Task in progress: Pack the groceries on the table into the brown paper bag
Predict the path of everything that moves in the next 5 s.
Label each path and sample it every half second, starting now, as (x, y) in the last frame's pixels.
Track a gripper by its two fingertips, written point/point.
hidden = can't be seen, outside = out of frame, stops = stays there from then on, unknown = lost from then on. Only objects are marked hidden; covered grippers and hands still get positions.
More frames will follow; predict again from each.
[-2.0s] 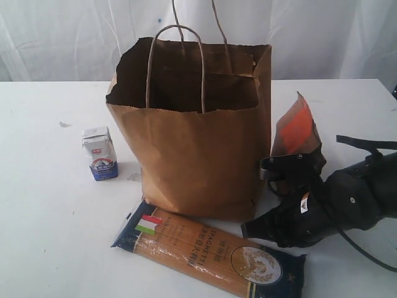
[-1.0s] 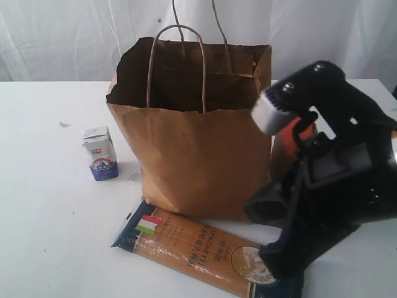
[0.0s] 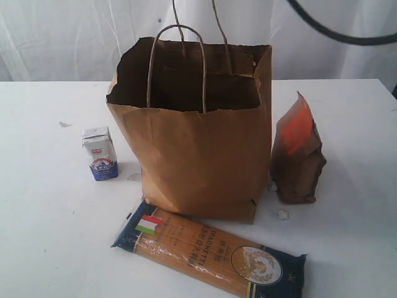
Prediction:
robot's right gripper: outside (136, 41)/(141, 38) (128, 50)/(154, 35) outside outside (342, 203)/(374, 173) (295, 215)/(327, 200) (282, 224)/(309, 217) (273, 223)/(298, 218) (271, 220)/(288, 216) (276, 220)/(285, 218)

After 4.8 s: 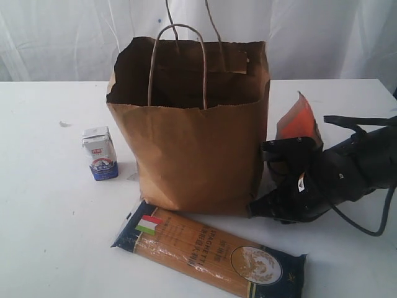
robot's right gripper: (273, 217)/(284, 215) (291, 228)/(299, 225) (260, 272)/(265, 267) outside outside (148, 35)/(153, 33) (131, 51)/(135, 49) (132, 66)/(156, 52) (133, 4)/outside outside outside

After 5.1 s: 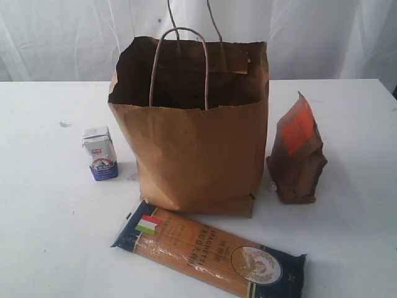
robot's right gripper: outside outside outside (353, 167)/(353, 166) (394, 223)/(394, 223) outside (391, 243)/(391, 243) stops

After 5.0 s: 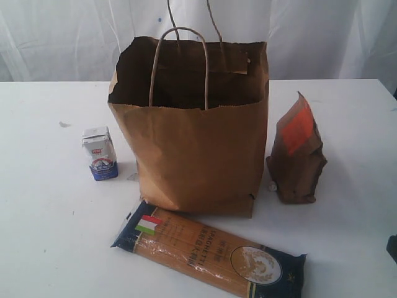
small white and blue milk carton: (100, 154) (100, 154) (100, 154) (100, 154) (100, 154) (100, 154) (95, 155) (78, 149) (73, 76) (82, 19) (126, 37)
robot's left gripper: outside outside/(27, 142) (35, 131)/(88, 122) (46, 126)/(106, 119) (59, 136)/(115, 128) (70, 137)/(123, 128) (80, 146)/(115, 141) (67, 137)/(100, 138) (16, 39)/(58, 40) outside (125, 25)/(157, 15)

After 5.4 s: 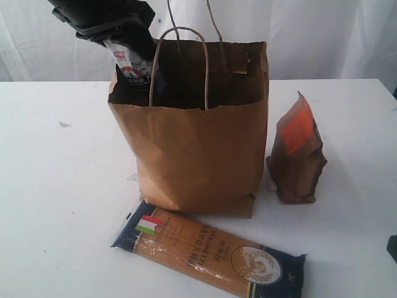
small white and blue milk carton: (138, 67) (146, 93) hidden hidden hidden hidden hidden hidden hidden hidden hidden
robot's left gripper: (128, 51)/(160, 50) (144, 82)/(174, 85) (140, 87)/(171, 94) (138, 81)/(188, 89) (127, 57)/(157, 61) (87, 4)/(90, 4) outside outside outside outside outside

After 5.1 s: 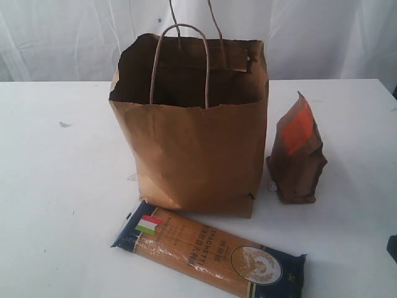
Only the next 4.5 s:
robot's right gripper: (391, 243)/(391, 243) (391, 243)/(391, 243) (393, 242)/(393, 242) outside outside outside (389, 138)/outside (310, 91)/(351, 78) (302, 106)/(336, 98) (280, 147)/(308, 139)

